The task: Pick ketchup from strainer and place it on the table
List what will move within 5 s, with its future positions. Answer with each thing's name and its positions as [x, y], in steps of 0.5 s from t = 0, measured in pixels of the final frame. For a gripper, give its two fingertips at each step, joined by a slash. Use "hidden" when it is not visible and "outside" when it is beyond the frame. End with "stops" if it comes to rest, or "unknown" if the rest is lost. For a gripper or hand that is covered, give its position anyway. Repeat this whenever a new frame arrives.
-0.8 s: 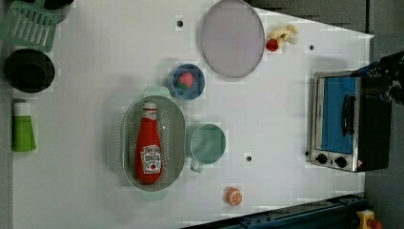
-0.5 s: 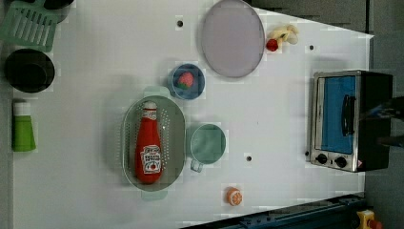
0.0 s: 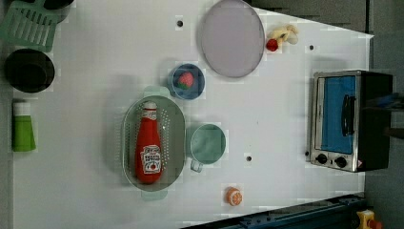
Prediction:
red ketchup bottle: [149, 145] [149, 145] [149, 145] [149, 145] [149, 145] [149, 145] [147, 144] [162, 140] [183, 135] [225, 107] [300, 71]
black robot gripper: [367, 104]/[384, 132] [257, 137]/[266, 144] [178, 158]/[184, 167] [151, 167]/[157, 175] [144, 171]/[154, 173] [134, 162]/[153, 162] [135, 158]/[153, 159] [150, 152]/[167, 154] [169, 146]/[186, 149] [211, 114]/[229, 123] [290, 71]/[307, 87]

